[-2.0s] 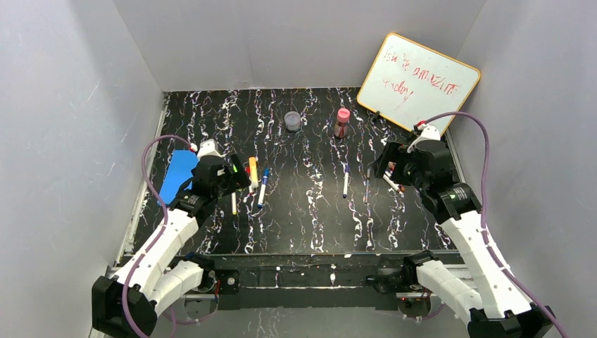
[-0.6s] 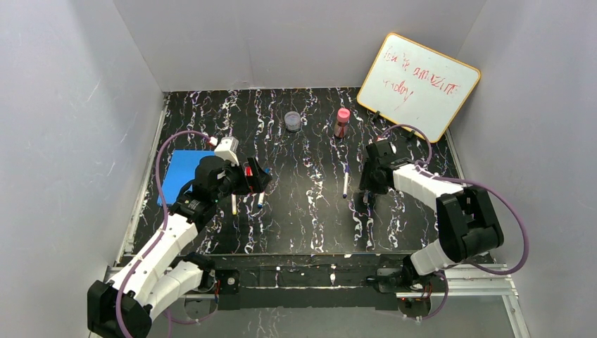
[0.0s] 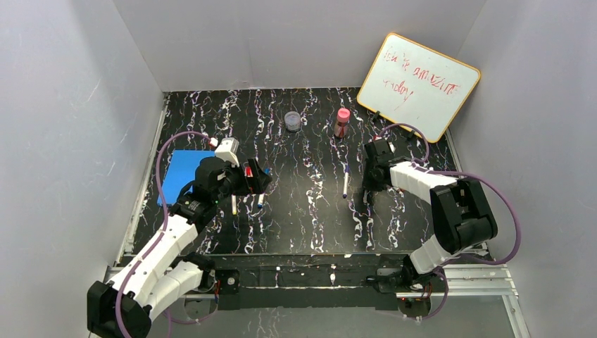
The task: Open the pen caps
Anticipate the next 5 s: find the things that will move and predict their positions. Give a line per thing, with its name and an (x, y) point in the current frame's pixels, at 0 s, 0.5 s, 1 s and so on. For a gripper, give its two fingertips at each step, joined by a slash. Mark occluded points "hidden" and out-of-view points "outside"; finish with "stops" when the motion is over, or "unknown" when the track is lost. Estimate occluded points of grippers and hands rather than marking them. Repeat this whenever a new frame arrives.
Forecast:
thin clear blue pen: (367, 187) (367, 187) (331, 187) (311, 189) (307, 190) (304, 191) (303, 192) (302, 192) (303, 193) (312, 197) (331, 188)
clear pen cap: hidden hidden (310, 171) (305, 172) (302, 172) (300, 173) (299, 173) (298, 173) (298, 171) (292, 159) (278, 160)
robot's left gripper: (248, 178)/(270, 179) (245, 176)/(268, 177) (260, 174)/(278, 171) (292, 168)/(302, 169) (293, 167)/(301, 168) (296, 164)/(302, 165) (301, 165)/(302, 165) (302, 167)/(302, 167) (302, 170)/(302, 170) (299, 161)/(299, 161) (281, 156)/(282, 156)
robot's right gripper: (365, 187)/(369, 188) (369, 185)/(369, 185) (346, 175)/(346, 175) (310, 191)/(310, 191) (304, 188)/(305, 187) (304, 187)/(305, 187) (304, 188)/(304, 188) (300, 197)/(305, 192) (294, 187)/(296, 186) (304, 196)/(304, 196) (327, 182)/(328, 182)

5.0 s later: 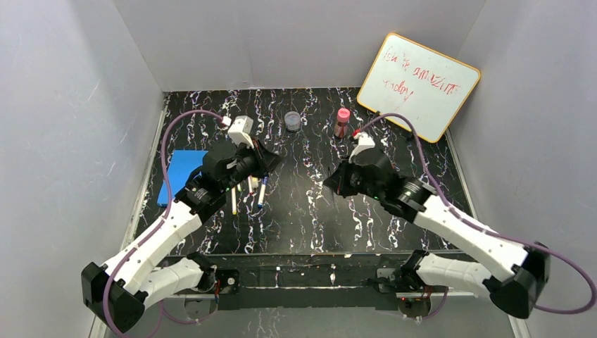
thin clear blue pen: (331, 188) (323, 197) (314, 207) (312, 211) stops
clear pen cap: (278, 160) hidden hidden hidden hidden hidden hidden hidden (301, 148) stops
robot's left gripper: (281, 157)/(281, 157) (255, 182)/(255, 182) (254, 179)/(254, 180) (254, 179)/(254, 180) (254, 180)/(254, 180) (254, 180)/(255, 180) (277, 165)/(277, 165) (290, 152)/(291, 152) (293, 147)/(299, 147) (279, 149)/(291, 149) (245, 163)/(268, 164)
robot's right gripper: (327, 182)/(328, 182) (314, 204)/(314, 204) (314, 206)/(315, 206) (313, 206)/(317, 206) (312, 206)/(317, 206) (310, 199)/(321, 200) (332, 197)/(351, 197) (332, 201)/(350, 201) (333, 196)/(350, 196) (333, 189)/(351, 191) (347, 180)/(362, 184)

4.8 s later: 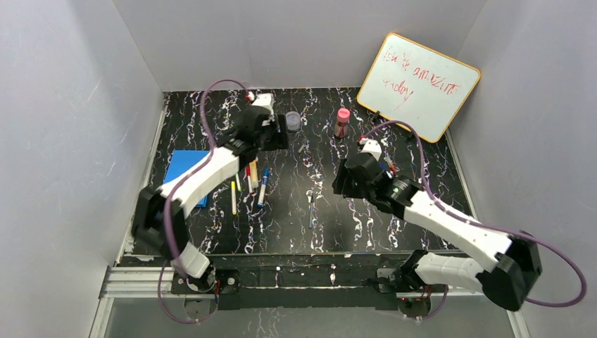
white marker with purple end: (345, 183) (345, 183) (345, 183) (337, 186) (328, 189) (319, 192) (317, 193) (317, 192) (316, 193) (316, 194) (319, 196)
robot's left gripper: (270, 140)/(287, 140) (242, 170)/(265, 172) (239, 172)/(262, 176) (240, 173)/(262, 176) (257, 167)/(279, 169) (300, 163)/(312, 162) (307, 163)/(315, 163) (313, 166)/(317, 167) stops
robot's right gripper: (334, 183)/(351, 186) (345, 181)/(359, 184) (340, 177)/(351, 179) (347, 179)/(349, 180) (330, 171)/(332, 171) (317, 190)/(318, 189) (315, 186)/(316, 185) (315, 184)/(316, 184) (315, 183)/(316, 183) (310, 191)/(311, 187) (306, 186)/(306, 186)

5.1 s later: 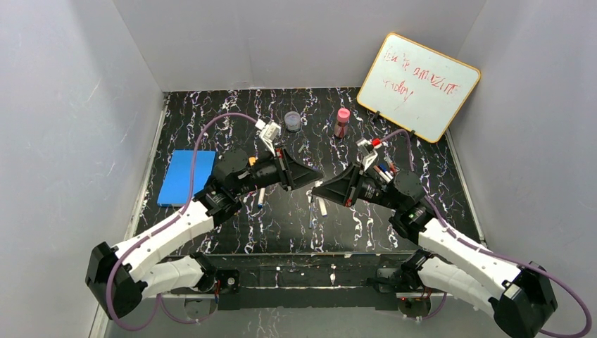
white marker with purple end: (320, 197) (325, 196) (332, 197) (333, 198) (327, 205) (322, 210) (317, 213) stops
purple marker cap: (315, 176) (318, 174) hidden hidden hidden hidden hidden hidden hidden hidden (298, 154)
robot's left gripper: (319, 170)/(319, 171) (314, 153)/(315, 153) (285, 132)/(286, 132) (262, 181)/(263, 181) (260, 183)/(261, 183) (260, 182)/(261, 183) (260, 183)/(261, 183) (271, 181)/(272, 181) (294, 158)/(295, 158) (297, 153)/(300, 154) (290, 155)/(301, 156)
robot's right gripper: (314, 190)/(314, 189) (319, 190)/(319, 190) (330, 176)/(331, 176) (326, 201)/(327, 201) (325, 205)/(326, 205) (319, 206)/(323, 207) (317, 206)/(324, 207) (321, 191)/(335, 191) (328, 196)/(350, 196) (329, 195)/(351, 193) (327, 191)/(349, 188)

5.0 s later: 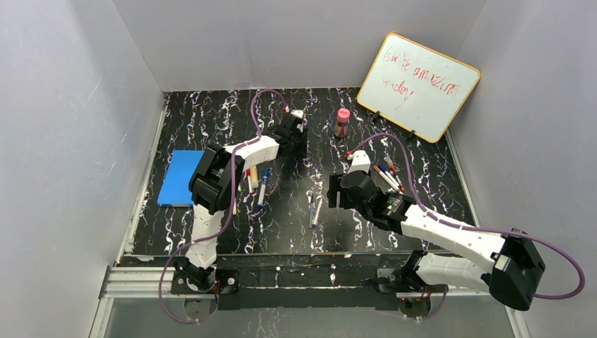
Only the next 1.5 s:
robot's left gripper: (294, 153)/(303, 154) (275, 137)/(293, 139) (237, 160)/(265, 163) (244, 176)/(268, 181)
robot's right gripper: (328, 193)/(350, 191) (324, 181)/(346, 178) (321, 177)/(343, 173) (377, 164)/(394, 174)

